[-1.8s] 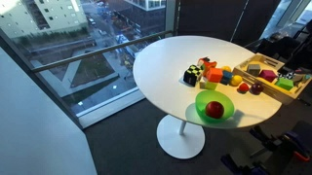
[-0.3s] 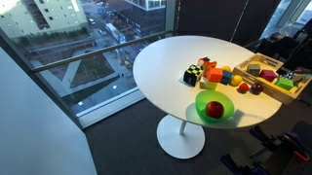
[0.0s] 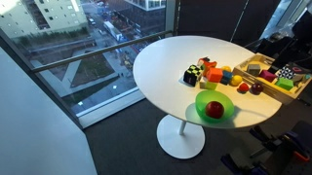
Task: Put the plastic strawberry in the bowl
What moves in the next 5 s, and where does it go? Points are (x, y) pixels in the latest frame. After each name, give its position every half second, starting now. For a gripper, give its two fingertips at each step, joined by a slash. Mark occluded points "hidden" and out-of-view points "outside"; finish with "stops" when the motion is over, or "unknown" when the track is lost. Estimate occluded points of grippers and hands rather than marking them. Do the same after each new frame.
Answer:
gripper: (287, 58)/(272, 72) (273, 63)/(258, 74) (269, 72)/(254, 80) (267, 77)/(251, 83) (263, 77)/(248, 83) (263, 78)/(247, 83) (257, 81)/(242, 87) (252, 85)/(238, 91) (250, 85)/(237, 91) (247, 88)/(239, 91) (246, 87)/(239, 91)

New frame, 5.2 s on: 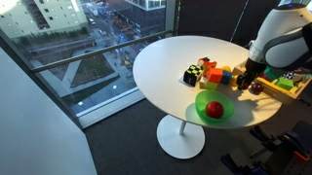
red plastic strawberry: (243, 86) (235, 84) (228, 83) (225, 88) (224, 93) (221, 97) (215, 101) (212, 103) stops
gripper: (247, 85)/(240, 89) (241, 81)/(234, 84) (230, 83)/(223, 86) (228, 89)/(221, 92) (226, 93)/(219, 96) (229, 95)/(220, 100) (233, 92)/(220, 98) (243, 85)/(231, 93) (255, 75)/(243, 83) (271, 62)/(259, 70) (284, 45)/(271, 52)

